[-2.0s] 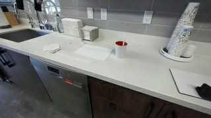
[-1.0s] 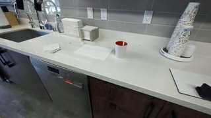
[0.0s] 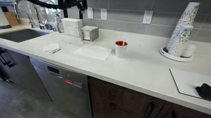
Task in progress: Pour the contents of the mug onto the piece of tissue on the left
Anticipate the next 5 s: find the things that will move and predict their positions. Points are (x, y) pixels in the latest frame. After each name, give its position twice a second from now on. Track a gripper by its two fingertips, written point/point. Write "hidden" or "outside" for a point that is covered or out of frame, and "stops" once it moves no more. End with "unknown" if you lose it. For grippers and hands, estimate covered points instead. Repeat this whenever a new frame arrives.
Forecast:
white mug with red interior: (121, 49) (121, 49) (121, 49) (121, 49) (121, 49) (121, 49) (121, 49) (121, 49) (122, 49) (120, 45) (109, 40)
white plastic stirrer: (123, 45) (123, 45) (123, 45) (123, 45) (123, 45) (123, 45) (123, 45) (123, 45) (123, 45) (121, 41) (118, 36)
gripper: (82, 20)/(68, 19) (104, 28)/(91, 27) (109, 32)/(96, 30) (111, 31)/(99, 31) (115, 38)/(103, 37) (118, 42)/(107, 42) (119, 44)/(109, 44) (118, 46)/(114, 46) (117, 47)/(116, 47) (119, 44)/(117, 44) (107, 35)/(106, 35)

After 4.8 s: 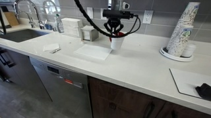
white mug with red interior: (117, 41) (96, 38) (78, 36) (73, 37) (72, 38) (72, 38) (74, 33) (73, 30) (73, 27) (73, 24) (73, 21)
gripper: (114, 38)/(113, 38) (94, 32)/(93, 32) (74, 32)/(73, 31) (72, 33)/(71, 32) (70, 35)/(69, 34) (73, 35)/(72, 34) (75, 30)/(75, 29) (76, 28)/(76, 27) (76, 26)/(76, 25) (75, 23)/(75, 22) (75, 22)/(75, 20)

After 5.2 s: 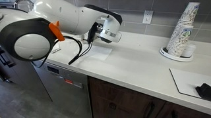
white mug with red interior: (74, 19) (74, 17) (75, 16) (75, 13) (76, 11) (77, 10) (78, 9) (80, 7) (76, 14) (78, 24) (87, 27)
gripper: (76, 21)/(76, 20) (78, 21)/(78, 19) (78, 17)/(78, 16) (79, 17)/(79, 16) (79, 12)/(80, 11) (80, 10)/(81, 9) (81, 9)/(82, 8) (79, 7)/(80, 5) (76, 7)/(76, 5) (78, 19)/(78, 18) (87, 23)/(86, 22)

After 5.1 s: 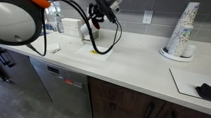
white mug with red interior: (90, 28) (96, 30) (102, 32) (107, 33) (113, 33) (118, 34) (118, 34) (117, 38) (114, 42) (112, 43) (112, 44)
gripper: (89, 23)/(88, 22) (93, 25)/(92, 24) (99, 28)/(98, 28) (113, 32)/(112, 32) (118, 33)/(117, 33) (114, 32)/(113, 32) (114, 32)/(113, 32) (114, 36)/(113, 36) (112, 39)/(110, 39) (109, 41)/(108, 41) (109, 42)/(108, 42)

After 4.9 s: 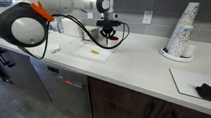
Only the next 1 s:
gripper: (109, 42)/(108, 42) (111, 42)/(108, 42) (116, 39)/(107, 40)

